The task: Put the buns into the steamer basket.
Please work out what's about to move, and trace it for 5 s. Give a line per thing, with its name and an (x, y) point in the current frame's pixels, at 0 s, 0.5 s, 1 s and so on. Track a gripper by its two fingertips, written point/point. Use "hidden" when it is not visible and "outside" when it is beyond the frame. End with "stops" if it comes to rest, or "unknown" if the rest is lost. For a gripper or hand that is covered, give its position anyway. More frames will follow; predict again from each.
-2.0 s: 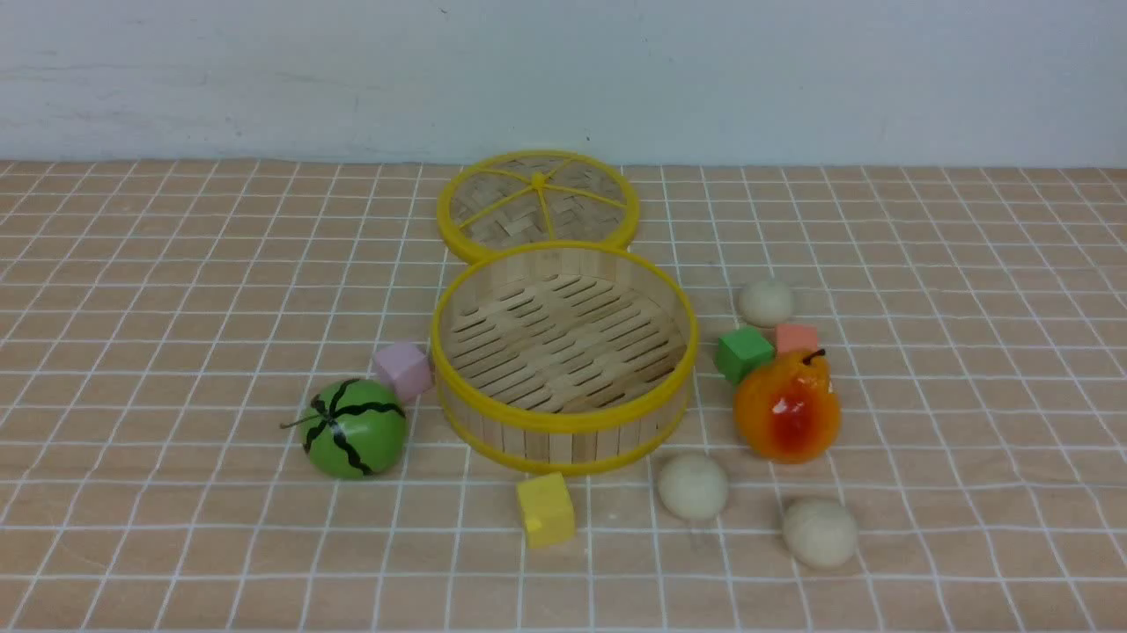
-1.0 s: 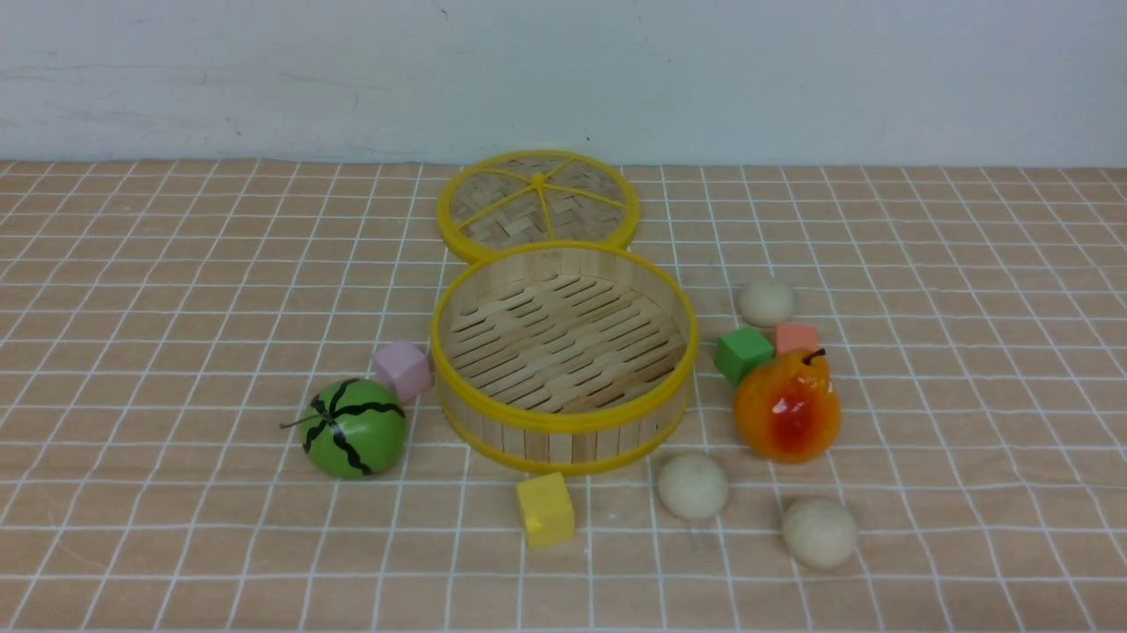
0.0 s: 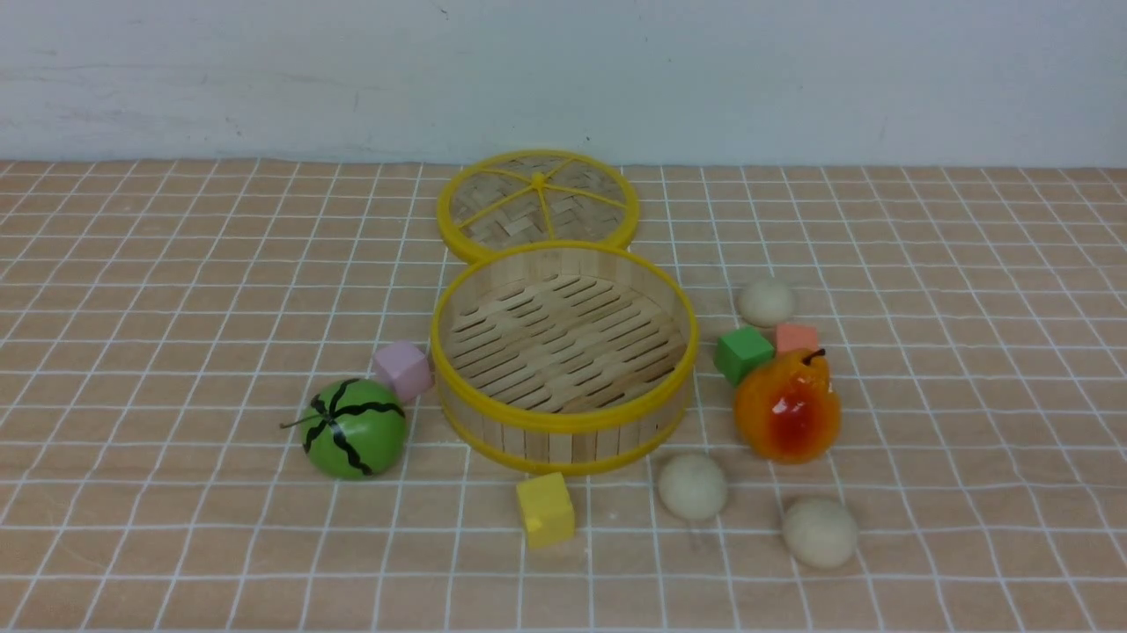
white bun: (819, 531) (819, 531) (819, 531) (819, 531) (809, 450) (634, 361) (593, 364) stops
white bun: (692, 485) (692, 485) (692, 485) (692, 485) (692, 485) (692, 485) (692, 485) (692, 485) (692, 485) (668, 392) (539, 367)
robot's right gripper: outside (1122, 477)/outside (855, 477)/(891, 472) (806, 507)/(840, 505) (821, 452)/(824, 452) (629, 286)/(631, 286) (589, 318)/(624, 320) (677, 435)/(717, 426) (673, 472)/(707, 466) (677, 393)/(680, 392) (515, 321)/(518, 321)

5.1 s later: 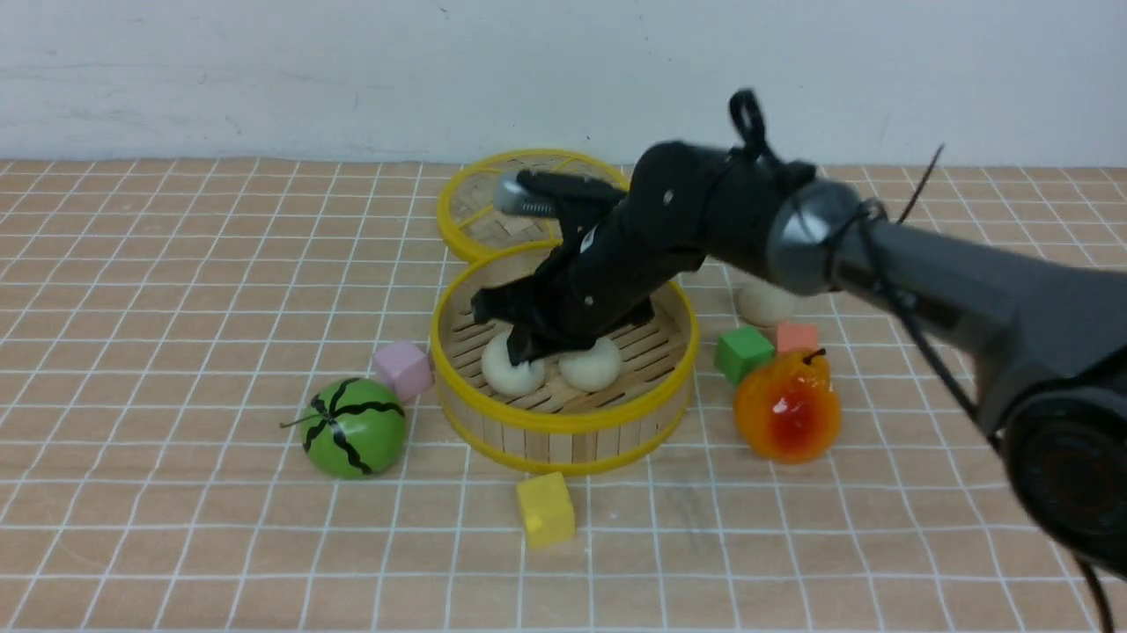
white bun: (766, 301) (766, 301) (766, 301) (721, 271) (676, 242) (630, 213) (617, 268) (609, 301) stops
robot's right gripper: (513, 347)/(517, 347) (495, 330)/(542, 327) (714, 242)/(771, 237) (768, 263)/(803, 266) (767, 274)/(777, 275) (635, 187)/(638, 187) (596, 259)/(624, 261) (784, 130)/(829, 134) outside outside outside

